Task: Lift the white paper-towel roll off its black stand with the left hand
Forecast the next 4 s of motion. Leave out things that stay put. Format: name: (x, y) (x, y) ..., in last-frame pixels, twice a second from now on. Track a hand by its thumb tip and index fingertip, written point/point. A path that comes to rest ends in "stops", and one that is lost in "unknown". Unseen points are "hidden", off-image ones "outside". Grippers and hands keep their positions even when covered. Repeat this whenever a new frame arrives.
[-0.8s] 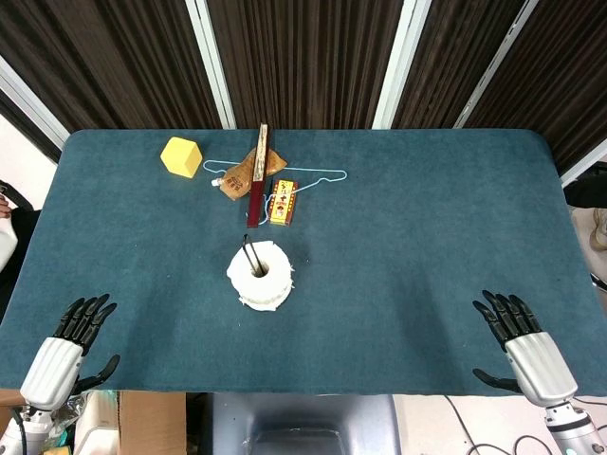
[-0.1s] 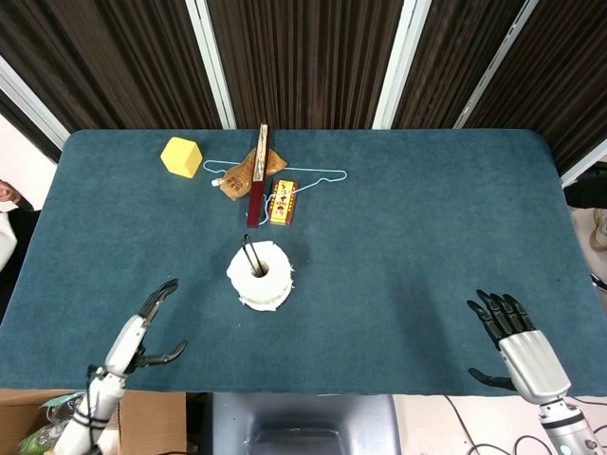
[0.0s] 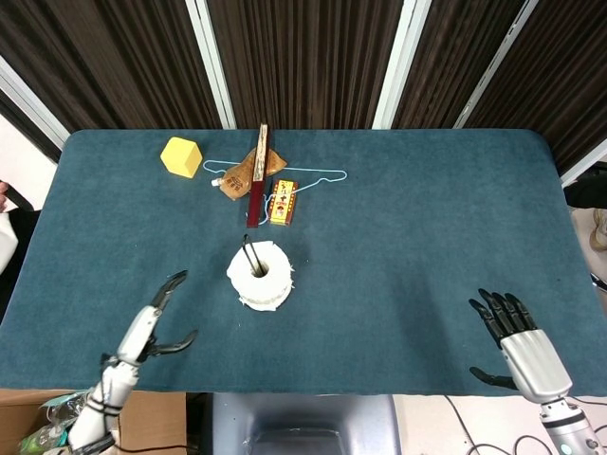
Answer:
white paper-towel roll: (261, 275) (261, 275) (264, 274) (267, 272) (267, 258) (246, 222) (193, 203) (183, 231) (206, 270)
black wire stand: (261, 276) (261, 276) (263, 274) (267, 272) (274, 271) (275, 267) stops
left robot hand: (196, 331)/(186, 273) (236, 316)/(222, 261) (259, 304)/(243, 252) (264, 296)/(248, 248) (263, 282)/(245, 232) (242, 254)/(216, 195) (189, 237)/(157, 178) (181, 260)/(155, 207) (203, 294)/(188, 246)
right robot hand: (470, 369)/(469, 300) (474, 368)/(474, 299) (477, 367)/(477, 298) (479, 367)/(480, 297) (481, 367)/(483, 297) (485, 369)/(489, 298) (487, 371)/(491, 300) (486, 373)/(489, 301) (484, 373)/(486, 301)
human hand: (7, 188)/(5, 202) (13, 203)/(28, 208) (18, 200)/(30, 206) (13, 193)/(19, 205) (16, 195)/(21, 207) (22, 203)/(27, 215) (23, 208)/(28, 222) stops

